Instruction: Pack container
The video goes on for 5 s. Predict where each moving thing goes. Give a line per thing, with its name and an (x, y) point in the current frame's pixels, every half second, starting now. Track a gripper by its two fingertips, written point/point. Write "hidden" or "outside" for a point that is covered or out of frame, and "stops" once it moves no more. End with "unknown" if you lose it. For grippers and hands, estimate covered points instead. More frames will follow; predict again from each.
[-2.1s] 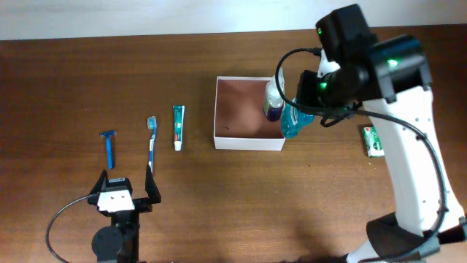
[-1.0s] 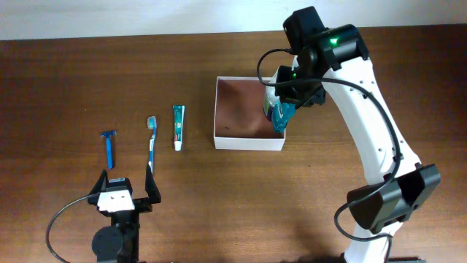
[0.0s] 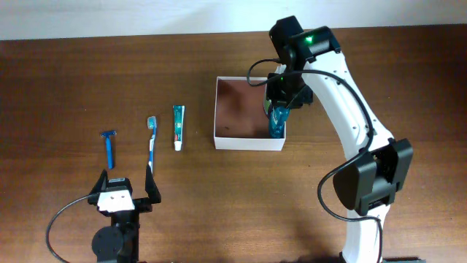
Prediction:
robot's right gripper: (276, 105)/(284, 106) (275, 108)/(283, 109) (273, 110)/(285, 111) (274, 112)/(288, 113) (311, 62)/(339, 67) (369, 96)/(412, 102) (373, 134)/(411, 135) (370, 138)/(406, 138) (362, 147)/(396, 147) (358, 141)/(390, 141) (354, 142)/(386, 143)

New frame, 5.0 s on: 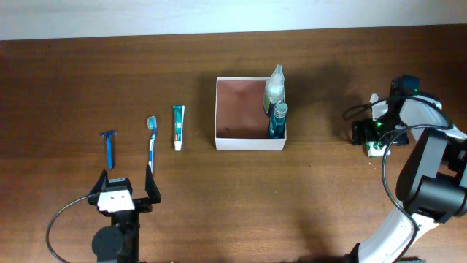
green soap packet: (376, 141) (373, 142) (365, 120) (356, 99) (348, 77) (310, 80) (272, 82) (244, 86) (246, 100) (248, 113) (248, 116)
robot's right gripper: (354, 142)/(386, 143) (361, 143)/(378, 144) (373, 128)/(380, 128) (378, 100)/(382, 100) (344, 73)/(348, 73) (286, 55)/(290, 55) (247, 63)/(252, 63) (240, 79)/(246, 79) (241, 87)/(246, 87) (253, 94)/(253, 94) (256, 94)/(257, 94)

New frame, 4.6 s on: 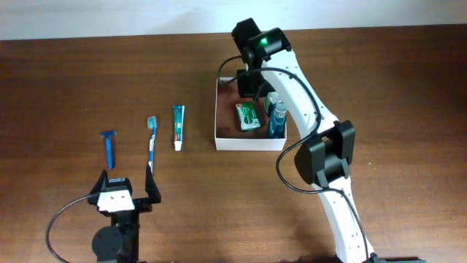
robot's right gripper: (255, 95)/(255, 95) (256, 95)/(256, 95) (253, 98)/(253, 98) (252, 103)/(252, 103) (246, 106)/(246, 106) (249, 106)/(249, 106) (251, 107)/(251, 107) (252, 108)/(252, 108) (251, 111)/(251, 111) (249, 113)/(249, 113) (242, 115)/(242, 115)

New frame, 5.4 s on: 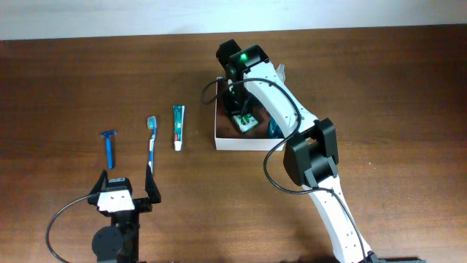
green soap packet: (244, 118) (243, 118) (242, 118) (242, 118) (241, 119) (236, 123) stops
robot's right gripper: (237, 114)/(237, 114) (236, 112)/(236, 112) (246, 104)/(246, 104) (248, 110)/(248, 110) (248, 113)/(248, 113) (240, 117)/(240, 117) (238, 118)/(238, 118) (237, 107)/(237, 107) (237, 110)/(237, 110) (236, 111)/(236, 111) (235, 86)/(235, 86)

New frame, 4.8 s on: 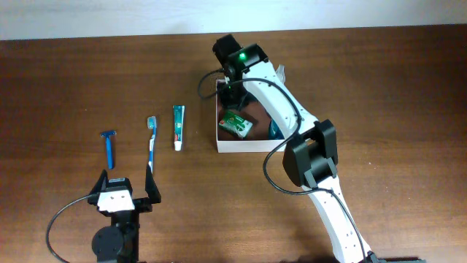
robot's left gripper: (107, 171)/(147, 167) (107, 171)/(147, 167) (107, 171)/(147, 167) (107, 171)/(147, 167) (107, 171)/(147, 167) (95, 166)/(137, 159) (88, 151)/(139, 152) (84, 69)/(138, 85) (110, 27)/(155, 45) (141, 48)/(177, 58) (151, 89)/(186, 90)
robot's right gripper: (233, 103)/(233, 102) (255, 54)/(257, 54) (343, 23)/(377, 32) (407, 21)/(446, 42) (413, 25)/(455, 43) (410, 33)/(452, 50) stops

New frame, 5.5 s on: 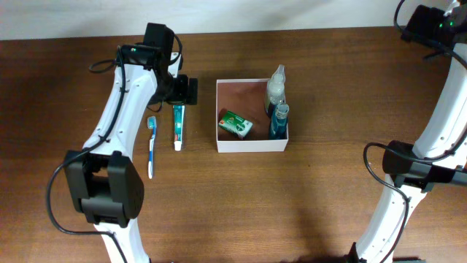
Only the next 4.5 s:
robot's left gripper: (160, 100)/(194, 100) (162, 118)/(194, 117) (165, 127)/(196, 127) (166, 125)/(196, 124) (166, 126)/(197, 125) (166, 126)/(197, 125) (163, 127)/(194, 126) (162, 128)/(193, 127) (164, 129)/(195, 127) (167, 128)/(196, 126)

